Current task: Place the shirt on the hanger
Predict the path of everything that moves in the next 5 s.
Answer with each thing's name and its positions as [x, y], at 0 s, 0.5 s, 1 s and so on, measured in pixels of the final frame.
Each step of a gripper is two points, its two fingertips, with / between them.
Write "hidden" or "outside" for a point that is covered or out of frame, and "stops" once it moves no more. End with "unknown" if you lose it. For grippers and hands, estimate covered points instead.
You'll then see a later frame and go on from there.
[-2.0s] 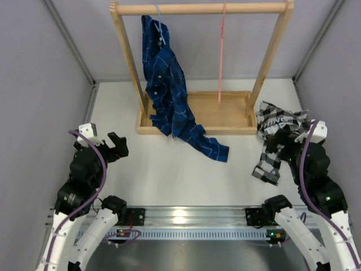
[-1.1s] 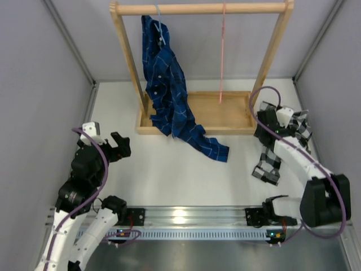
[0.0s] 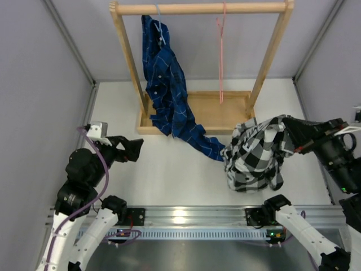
black and white checkered shirt: [256, 155] [236, 182] [231, 190] [230, 192] [226, 189] [210, 171] [199, 169] [200, 170] [201, 168] [204, 164] [203, 167]
robot's left gripper: [122, 136]/[142, 139] [149, 135]/[161, 143] [130, 138]/[148, 139] [127, 139]/[146, 140] [126, 140]/[146, 141] [124, 140]/[144, 141] [120, 140]/[140, 140] [120, 140]/[140, 140] [124, 141]/[143, 142] [145, 141]/[159, 140] [183, 157]/[193, 147]
robot's right gripper: [283, 116]/[283, 116] [255, 123]/[255, 123] [254, 126]/[272, 127] [197, 160]/[212, 148] [209, 165]/[209, 165] [203, 132]/[203, 132] [209, 184]/[219, 170] [198, 136]/[217, 133] [195, 141]/[206, 141] [209, 124]/[209, 124] [220, 140]/[220, 140]

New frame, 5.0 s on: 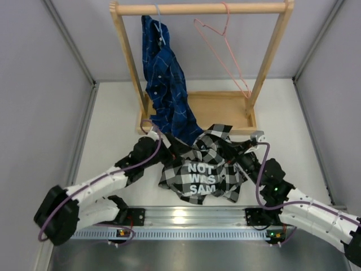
black and white checkered shirt: [203, 167] [204, 168] [202, 167] [197, 164] [197, 171] [197, 169] [198, 166] [198, 166] [197, 166] stops
robot's left gripper: [181, 157]/[191, 148] [201, 151]/[205, 146] [186, 129]/[186, 129] [177, 129]/[178, 129] [178, 144]/[178, 144] [164, 135]/[181, 145] [175, 141]/[190, 148] [176, 138]/[185, 141] [172, 127]/[172, 127] [175, 137]/[175, 137] [171, 144]/[171, 144]
robot's right gripper: [219, 140]/[219, 140] [219, 142]/[219, 142] [223, 144]/[224, 143] [228, 144]/[243, 131] [191, 155]/[196, 140] [191, 136]/[191, 136] [194, 125]/[194, 125] [194, 126]/[194, 126] [194, 125]/[202, 119] [238, 70]/[258, 65] [223, 80]/[230, 78]

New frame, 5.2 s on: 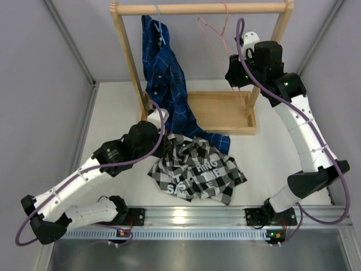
black and white checkered shirt: [196, 169] [196, 169] [196, 169] [195, 167] [194, 165] [194, 165] [194, 165] [192, 166] [187, 164] [175, 162] [168, 164]
pink hanger: [223, 49] [224, 46] [228, 47] [229, 72] [221, 134] [217, 151] [211, 151] [206, 148] [200, 146] [192, 149] [191, 156]
robot's left gripper: [171, 146]/[171, 146] [171, 147]/[171, 147] [167, 144]/[167, 145] [165, 141]/[165, 141] [162, 133]/[162, 133] [168, 136]/[168, 136] [164, 134]/[164, 134] [166, 131]/[166, 131] [183, 142]/[183, 142] [157, 109]/[157, 109] [151, 137]/[151, 137]
robot's right gripper: [226, 77]/[231, 75] [229, 75]/[229, 75] [230, 61]/[230, 61] [241, 87]/[241, 87] [242, 163]/[242, 163] [238, 169]/[238, 169] [232, 173]/[232, 173] [234, 169]/[234, 169] [217, 166]/[217, 166] [211, 162]/[211, 162] [216, 172]/[216, 172]

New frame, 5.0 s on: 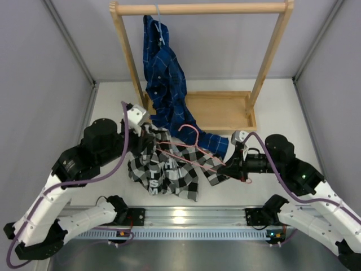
black and white checkered shirt: [168, 164] [168, 167] [162, 169] [165, 157] [165, 151] [166, 145] [166, 140] [165, 136] [167, 142] [167, 150] [166, 151]
pink hanger: [192, 155] [183, 165] [176, 158] [186, 133] [182, 130] [178, 127] [178, 125] [179, 127] [184, 135] [190, 141] [193, 144]
robot's left gripper: [153, 136]/[153, 136] [152, 145]/[152, 145] [160, 144]/[160, 144] [161, 118]/[161, 118] [175, 126]/[175, 126] [155, 112]/[155, 112] [182, 125]/[183, 125] [178, 121]/[185, 138] [167, 91]/[182, 120] [190, 108]/[194, 135] [183, 110]/[187, 138]
robot's right gripper: [217, 171]/[217, 171] [209, 178]/[209, 178] [197, 173]/[197, 173] [203, 151]/[203, 151] [186, 155]/[186, 155] [193, 150]/[193, 150] [189, 144]/[189, 144] [193, 142]/[193, 142] [194, 152]/[194, 152] [208, 157]/[208, 157] [208, 157]/[208, 157]

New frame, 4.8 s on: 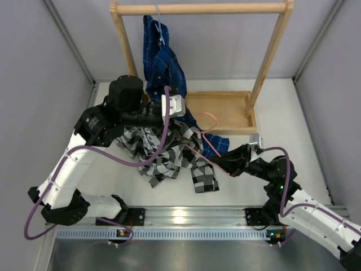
black and white checkered shirt: [166, 151] [166, 151] [165, 155] [162, 159] [162, 154] [163, 154] [165, 158] [165, 159] [173, 159] [174, 161] [169, 168]
pink hanger: [193, 142] [193, 146] [190, 147] [187, 146] [181, 121] [179, 113] [178, 115] [175, 115] [172, 120] [175, 134] [166, 142]
robot's left gripper: [189, 113]/[191, 140] [180, 116]/[184, 139] [187, 133]/[188, 143] [184, 140]/[184, 142] [180, 117]/[181, 119] [170, 114]/[172, 116] [170, 117]/[172, 118] [167, 119]/[168, 120] [162, 124]/[163, 126] [165, 137]/[166, 138] [159, 144]/[160, 145]
robot's right gripper: [209, 157]/[209, 157] [209, 160]/[209, 160] [209, 161]/[209, 161] [209, 153]/[209, 153] [221, 142]/[234, 122] [199, 142]/[206, 136] [192, 141]/[198, 138] [193, 141]/[193, 141] [213, 127]/[213, 127] [217, 121]/[217, 121] [214, 127]/[215, 127]

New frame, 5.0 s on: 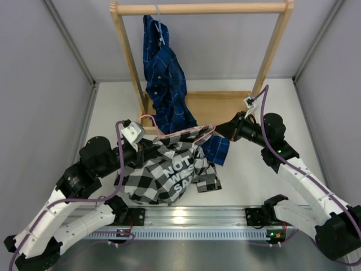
black and white checkered shirt: [169, 168] [164, 174] [164, 173] [164, 172] [167, 168] [171, 161] [173, 159] [177, 155] [179, 153] [182, 152] [187, 149]
pink hanger: [166, 142] [164, 143] [167, 140] [167, 139] [163, 140] [165, 135] [165, 133] [172, 126] [172, 129] [177, 123] [182, 123]
robot's left gripper: [159, 144]/[160, 145] [155, 144]/[156, 145] [158, 141]/[159, 142] [158, 141]/[159, 142] [154, 144]/[155, 145] [155, 137]/[156, 138] [156, 137]/[157, 138] [162, 132]/[164, 133] [165, 137]/[166, 138] [169, 130]/[170, 131] [176, 130]/[177, 131]
robot's right gripper: [214, 127]/[215, 127] [213, 127]/[215, 126] [202, 146]/[204, 144] [194, 149]/[194, 149] [203, 124]/[203, 124] [206, 111]/[206, 111] [206, 105]/[206, 105] [220, 100]/[220, 100] [213, 95]/[213, 95] [220, 92]/[220, 92] [214, 84]/[214, 84]

